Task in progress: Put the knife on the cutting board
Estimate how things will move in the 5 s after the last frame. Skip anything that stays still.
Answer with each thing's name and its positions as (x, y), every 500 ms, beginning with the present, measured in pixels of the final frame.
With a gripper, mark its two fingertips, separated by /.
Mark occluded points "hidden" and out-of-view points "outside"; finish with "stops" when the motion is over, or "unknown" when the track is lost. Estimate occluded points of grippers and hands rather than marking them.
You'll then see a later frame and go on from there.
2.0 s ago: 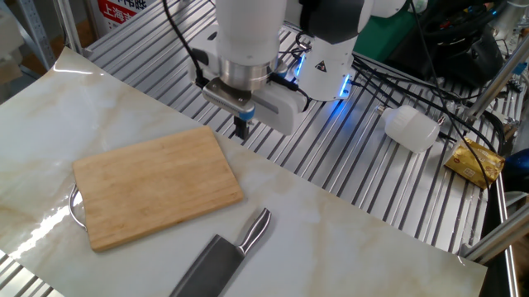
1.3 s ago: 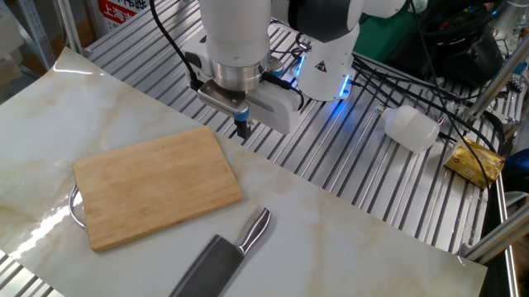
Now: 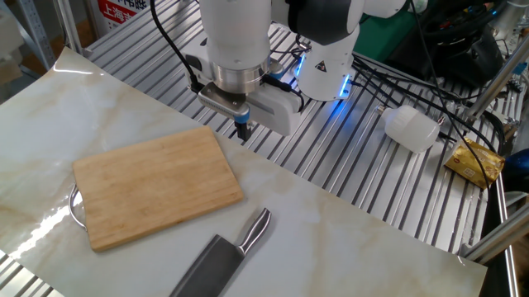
gripper: (244, 137)/(244, 137) (244, 137)/(244, 137) (244, 137)/(244, 137) (245, 138)/(245, 138) (245, 139)/(245, 139) (244, 143)/(244, 143) (243, 148)/(243, 148) (241, 163)/(241, 163) stops

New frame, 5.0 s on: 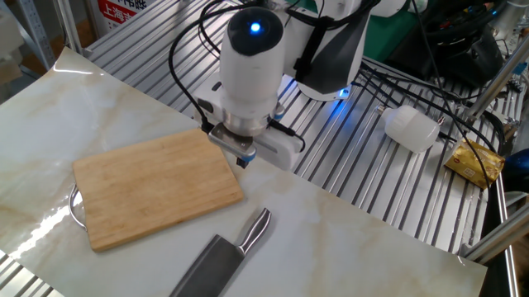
gripper: (242, 164)/(242, 164) (243, 163)/(243, 163) (244, 168)/(244, 168) (245, 199)/(245, 199) (247, 219)/(247, 219) (250, 222)/(250, 222) (252, 222)/(252, 222) (253, 223)/(253, 223) (252, 240)/(252, 240) stops

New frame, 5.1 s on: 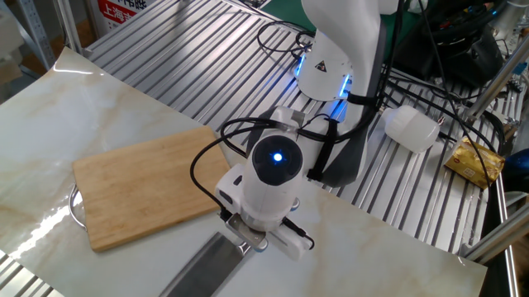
gripper: (252, 239)/(252, 239) (252, 239)/(252, 239) (243, 229)/(266, 248) (227, 234)/(257, 257) (228, 230)/(258, 253) (233, 226)/(262, 248) (236, 235)/(265, 258) stops

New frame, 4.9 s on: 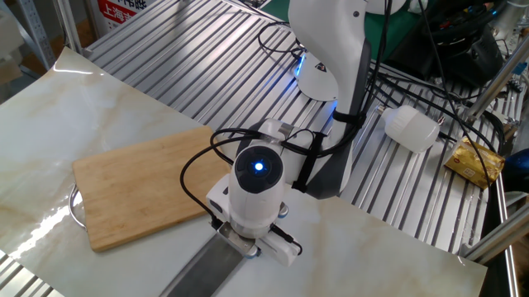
steel cleaver knife: (212, 265) (212, 265) (212, 265) (210, 263) (210, 258) (210, 251) (209, 245) (209, 238) (209, 231) (209, 223) (206, 215)
gripper: (235, 235)/(264, 257) (235, 235)/(264, 257) (246, 244)/(252, 249) (244, 242)/(250, 248) (244, 236)/(251, 242) (244, 228)/(250, 234) (243, 221)/(250, 227) (242, 215)/(249, 221) (242, 207)/(248, 213) (241, 198)/(248, 205) (240, 193)/(246, 199)

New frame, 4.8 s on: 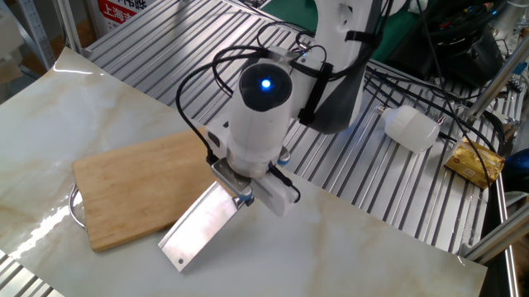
steel cleaver knife: (207, 219) (204, 208) (203, 198) (202, 191) (199, 185) (194, 179) (189, 174) (181, 175) (173, 175) (163, 177) (156, 182)
gripper: (240, 195)/(247, 201) (237, 189)/(243, 195) (234, 174)/(240, 180) (232, 166)/(239, 172) (232, 162)/(238, 168) (230, 156)/(236, 162) (222, 153)/(228, 160) (213, 155)/(218, 161) (203, 157)/(208, 164) (198, 158)/(203, 165) (193, 160)/(198, 167)

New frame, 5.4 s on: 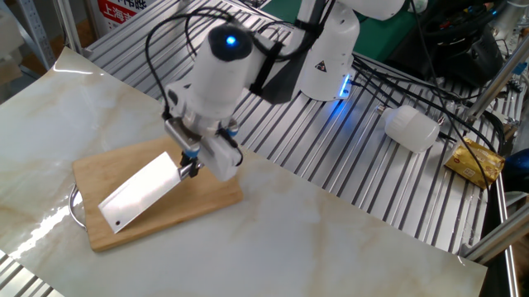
steel cleaver knife: (150, 186) (145, 197) (143, 203) (143, 204) (143, 204) (143, 205) stops
gripper: (186, 169)/(191, 175) (182, 182)/(187, 188) (180, 188)/(186, 194) (179, 187)/(185, 192) (181, 187)/(186, 193) (182, 187)/(188, 193) (182, 187)/(188, 193) (182, 187)/(188, 193) (174, 176)/(199, 200) stops

